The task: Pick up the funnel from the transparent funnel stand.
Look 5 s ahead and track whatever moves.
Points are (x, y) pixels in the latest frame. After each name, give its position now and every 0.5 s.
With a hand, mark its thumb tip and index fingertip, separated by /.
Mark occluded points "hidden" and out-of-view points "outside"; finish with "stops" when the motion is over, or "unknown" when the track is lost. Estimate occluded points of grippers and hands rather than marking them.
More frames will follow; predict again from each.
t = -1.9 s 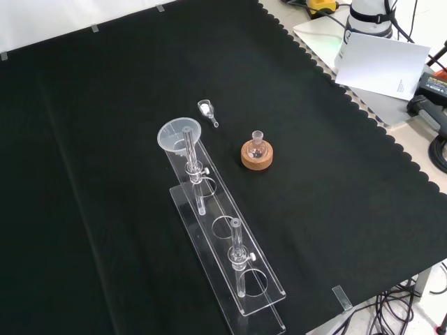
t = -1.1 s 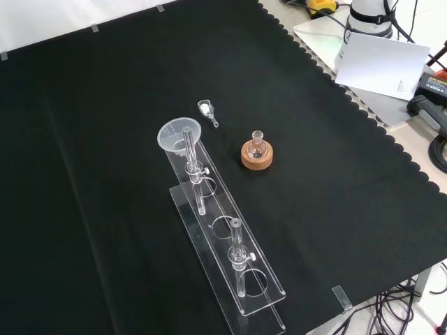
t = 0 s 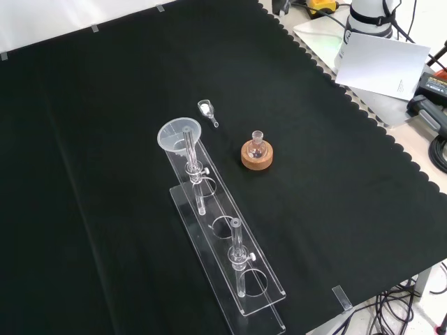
white five-fingered robot hand: (279, 15)/(199, 0) (269, 44)/(181, 25) (258, 70)/(171, 58) (241, 85)/(156, 79) (229, 101)/(144, 100) (229, 120)/(147, 126) (234, 129)/(154, 141) (226, 134)/(146, 147) (217, 134)/(136, 149) (225, 137)/(147, 156) (231, 136)/(153, 155)

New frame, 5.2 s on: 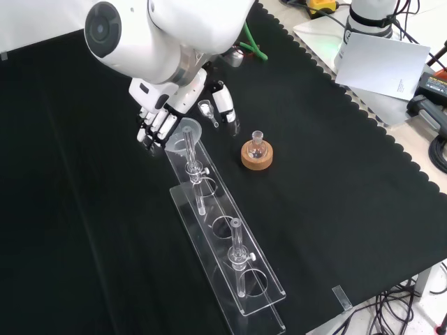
translucent plastic funnel: (180, 140) (180, 140) (180, 140) (180, 140) (180, 140) (179, 140) (179, 139) (179, 132) (179, 120) (175, 98) (176, 77)
white five-fingered robot hand: (234, 136)/(155, 155) (229, 140)/(149, 158) (223, 145)/(144, 163) (219, 148)/(141, 166) (214, 147)/(142, 166) (210, 146)/(145, 163) (208, 144)/(149, 159) (208, 139)/(151, 152) (205, 127)/(149, 140) (199, 107)/(144, 119) (200, 87)/(146, 96)

